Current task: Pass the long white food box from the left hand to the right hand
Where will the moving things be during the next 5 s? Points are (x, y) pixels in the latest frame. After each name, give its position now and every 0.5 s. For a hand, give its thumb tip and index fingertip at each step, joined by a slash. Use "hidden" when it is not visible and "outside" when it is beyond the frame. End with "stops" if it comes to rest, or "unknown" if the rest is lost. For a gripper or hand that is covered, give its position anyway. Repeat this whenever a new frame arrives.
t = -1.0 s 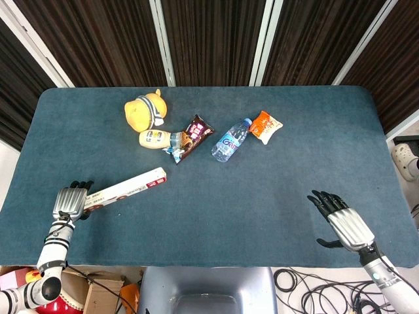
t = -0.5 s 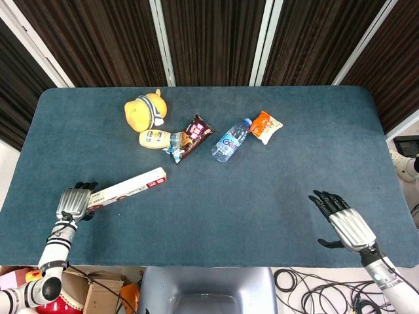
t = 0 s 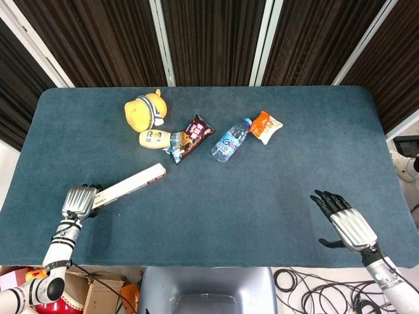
long white food box: (126, 186) (132, 195) (164, 220) (183, 215) (200, 209) (207, 209) (208, 210) (206, 209) (205, 205) (204, 202) (206, 201)
left robot hand: (98, 209)/(101, 188) (103, 217)/(108, 195) (128, 234)/(137, 213) (146, 229)/(156, 207) (160, 222)/(171, 200) (168, 223)/(178, 200) (169, 224)/(180, 201) (168, 222)/(179, 200) (166, 219)/(177, 197) (162, 216)/(175, 192) (155, 213)/(173, 184)
right robot hand: (319, 240)/(310, 196) (315, 234)/(306, 190) (285, 217)/(274, 173) (259, 212)/(245, 168) (248, 212)/(234, 169) (244, 213)/(232, 178) (241, 215)/(232, 193) (241, 212)/(236, 195) (243, 208)/(238, 191) (245, 204)/(242, 189) (250, 203)/(248, 187)

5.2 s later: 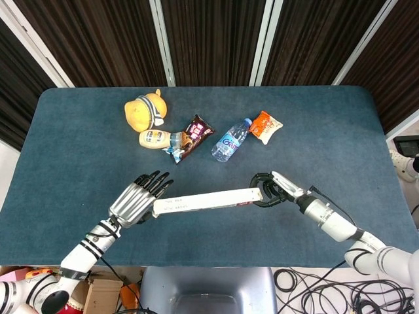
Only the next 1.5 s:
long white food box: (208, 201) (239, 206) (267, 204) (276, 201)
left robot hand: (151, 213)/(173, 181) (106, 221)/(121, 186) (87, 233)/(98, 197) (86, 235)/(96, 198)
right robot hand: (253, 202)/(251, 187) (285, 207)/(282, 191) (312, 206)/(308, 191) (323, 200)/(315, 184)

